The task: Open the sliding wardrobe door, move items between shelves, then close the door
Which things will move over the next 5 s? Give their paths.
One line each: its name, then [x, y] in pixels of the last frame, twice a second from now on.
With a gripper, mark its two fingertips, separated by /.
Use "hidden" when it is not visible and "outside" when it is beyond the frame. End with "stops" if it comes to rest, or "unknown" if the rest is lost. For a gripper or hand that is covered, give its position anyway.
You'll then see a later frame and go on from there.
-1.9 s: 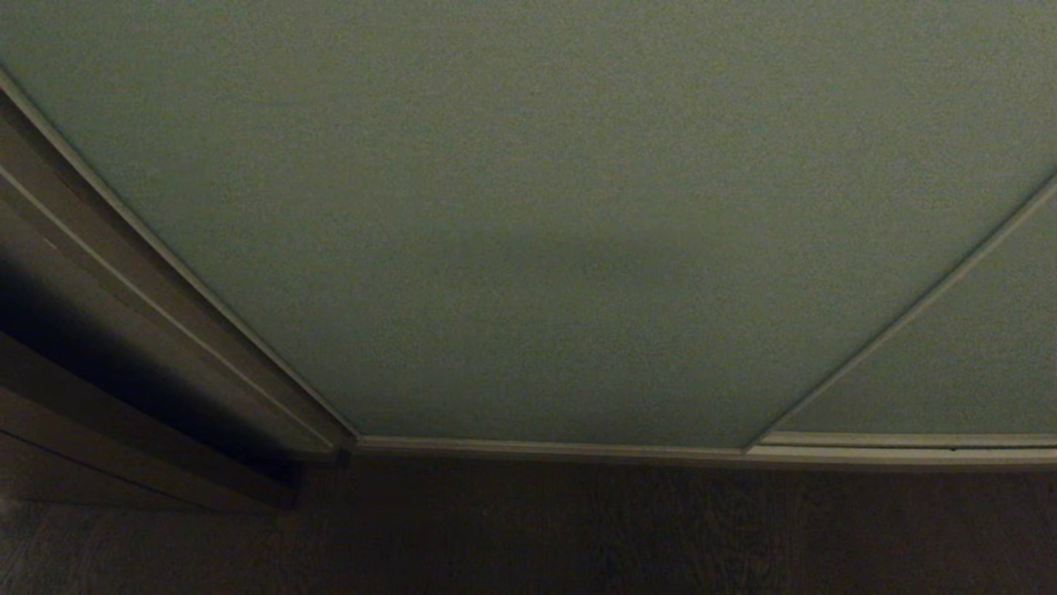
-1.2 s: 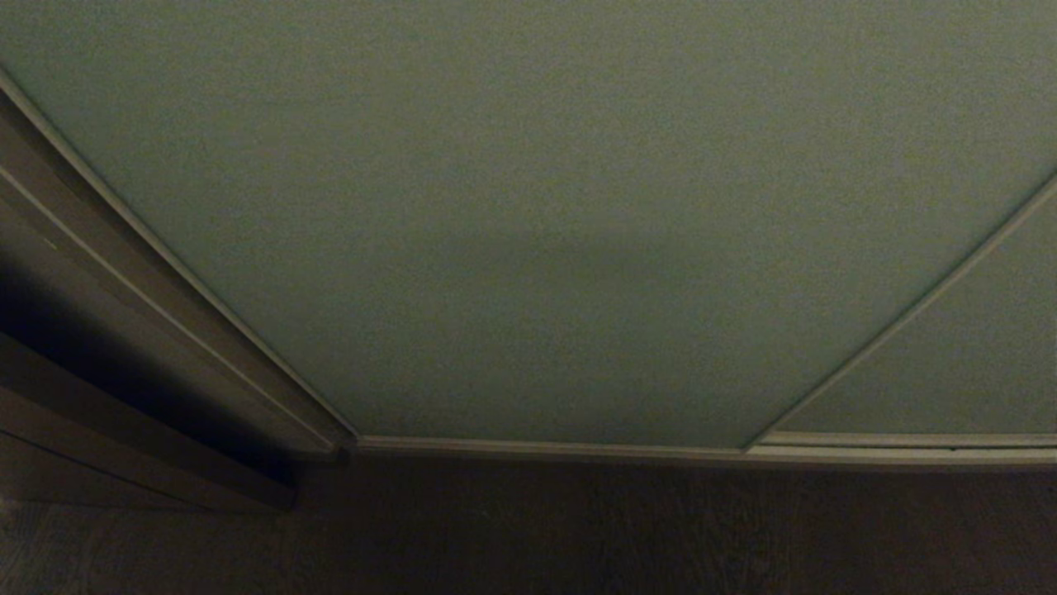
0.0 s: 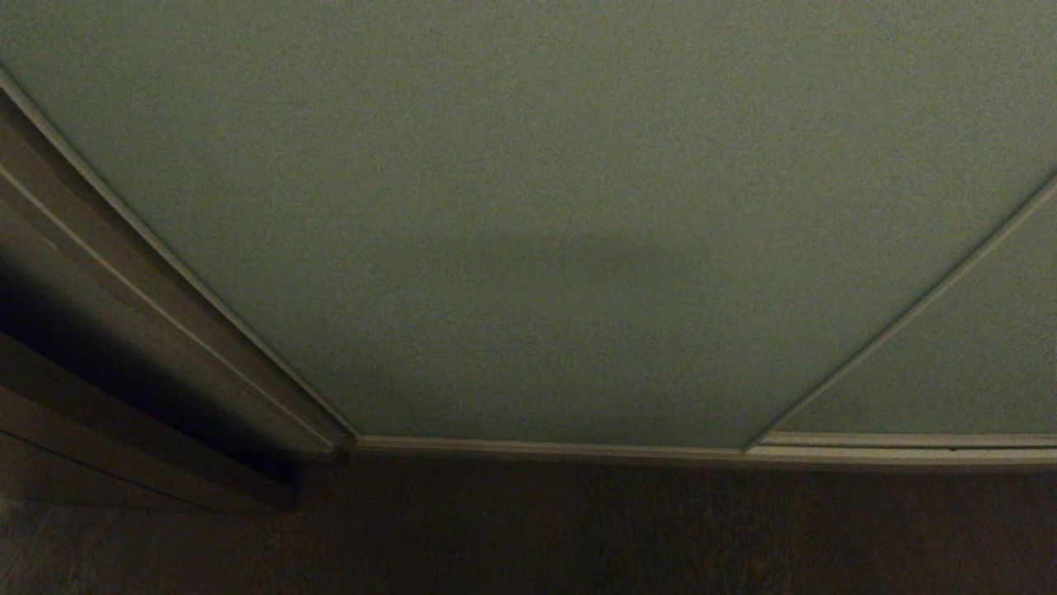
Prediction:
pale green sliding wardrobe door: [542, 192] [542, 192] [542, 192] [542, 192] [542, 192] [544, 192] [551, 193] [559, 194] [571, 195] [581, 197] [581, 197]

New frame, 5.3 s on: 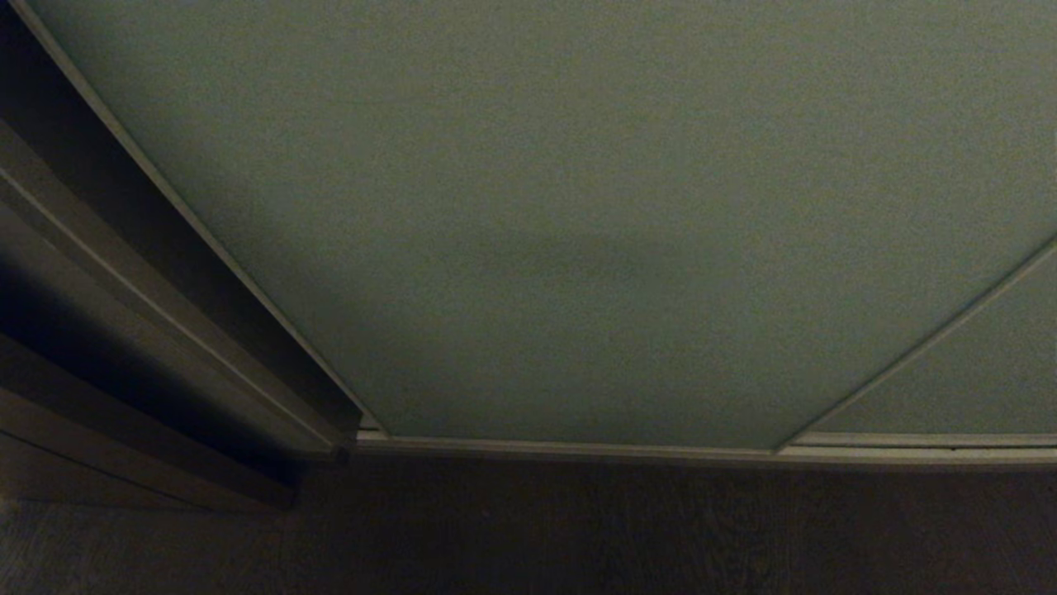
pale green sliding wardrobe door: [581, 197] [609, 201] [681, 210] [754, 218] [819, 226] [866, 237] [897, 261] [920, 295] [943, 329] [956, 383] [967, 439]
green frog plush toy: hidden hidden hidden hidden [457, 172] [457, 172] [457, 172] [457, 172] [457, 172] [453, 193] [449, 218]
robot's left gripper: outside outside outside outside [91, 103]/[93, 103] outside outside outside outside stops

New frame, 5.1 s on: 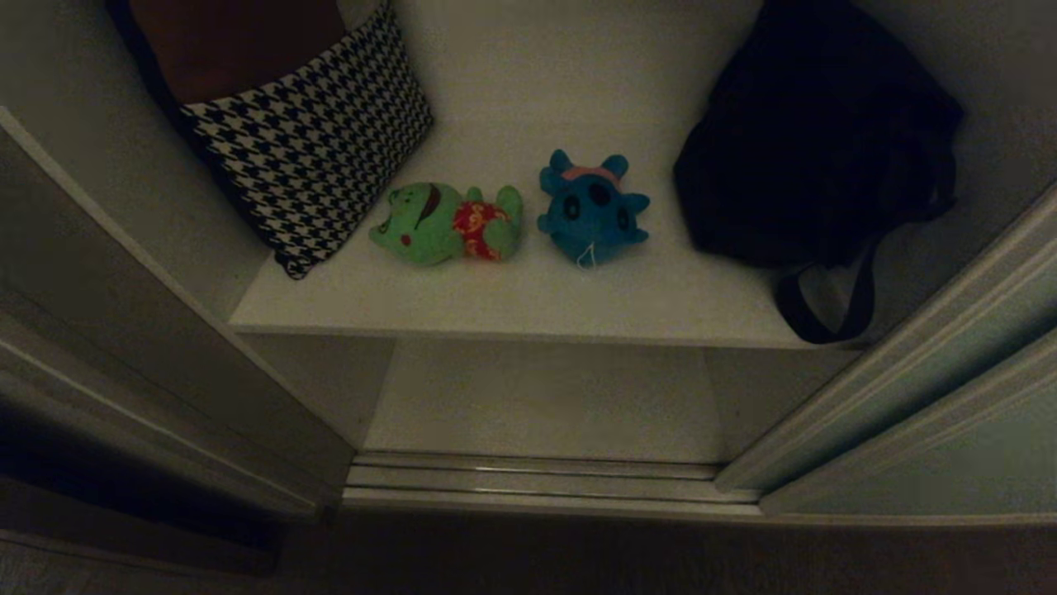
green frog plush toy: [448, 225] [448, 225] [448, 225] [448, 225] [448, 225] [449, 222] [451, 216] [454, 214] [451, 202] [416, 156] [257, 200]
robot's left gripper: outside outside outside [98, 129]/[151, 138] [294, 189]/[361, 189] [343, 223]/[410, 214] [372, 221]/[436, 207] [395, 215]/[440, 204] [415, 208]/[429, 205] [386, 156]/[402, 153] [206, 96]/[230, 93]

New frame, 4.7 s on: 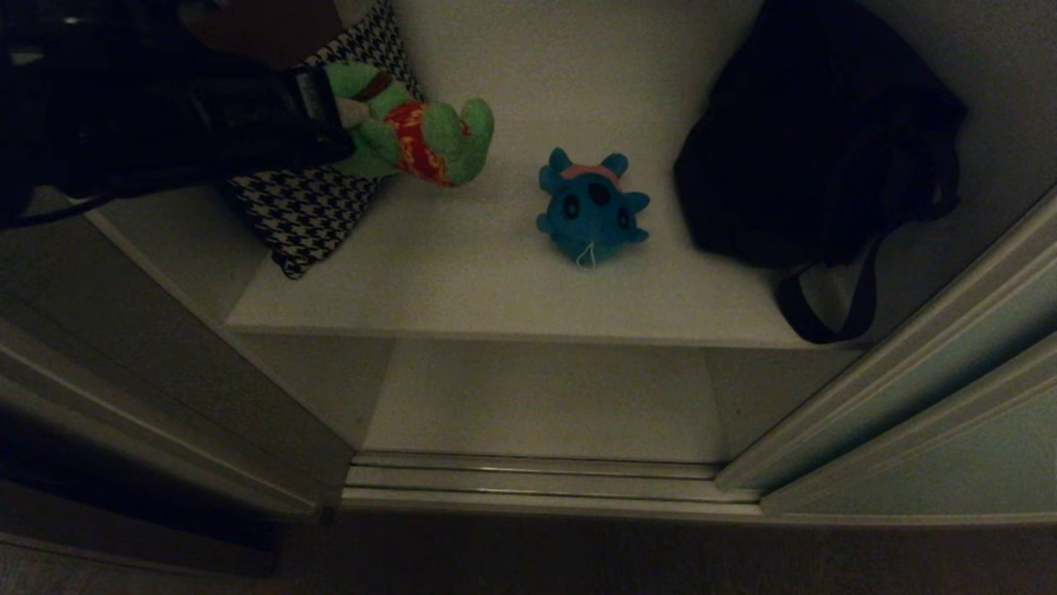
pale green sliding wardrobe door: [969, 455] [969, 455] [969, 455] [969, 455] [969, 455] [969, 455] [962, 395] [958, 352] stops
green frog plush toy: [390, 126] [141, 266] [93, 506] [117, 591] [133, 588] [149, 584] stops
robot's left gripper: [336, 119]/[355, 117] [11, 187]/[37, 186] outside outside outside stops

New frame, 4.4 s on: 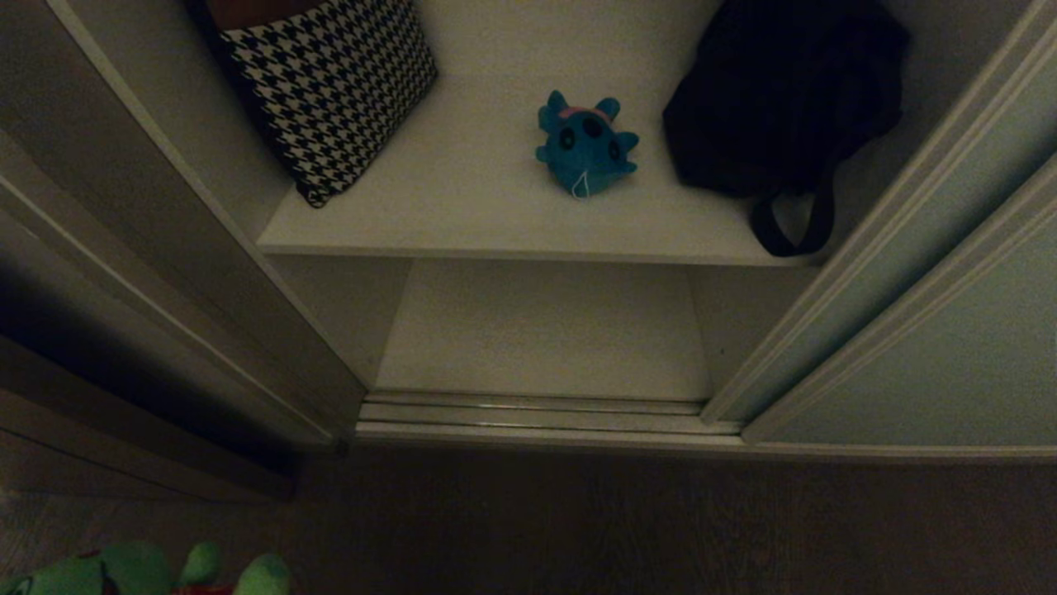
pale green sliding wardrobe door: [958, 354] [962, 356] [966, 358] [969, 354] [974, 344] stops
green frog plush toy: [152, 583] [152, 583] [152, 583] [152, 583] [152, 583] [152, 583] [152, 583] [175, 568] [206, 546] [308, 450] [391, 302]
robot's left gripper: outside outside outside outside outside outside outside outside [76, 577]/[102, 585] [258, 431]/[275, 435] [357, 281]/[371, 282]

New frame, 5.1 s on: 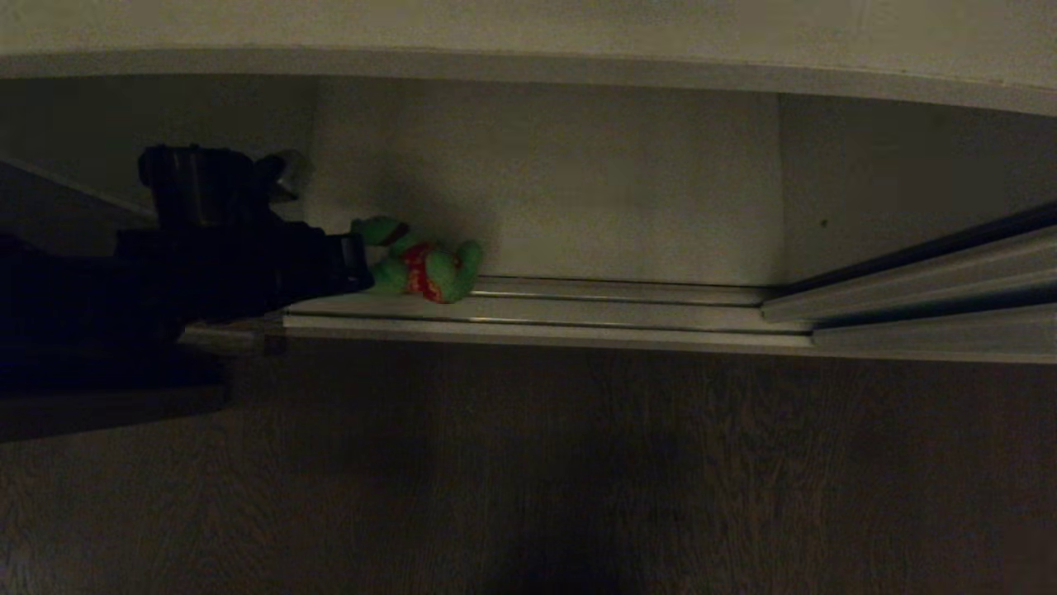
green frog plush toy: [410, 261] [403, 217] [396, 173] [395, 157] [401, 163] [409, 169] [414, 174] stops
robot's left gripper: [366, 255]/[379, 255] [372, 198]/[385, 197] [362, 171]/[374, 169] [365, 176]/[377, 173] [367, 176]/[379, 174] [362, 186]/[399, 180] [352, 197]/[407, 191] [346, 207]/[402, 202] [351, 257]/[353, 257] [219, 352]/[220, 352] outside

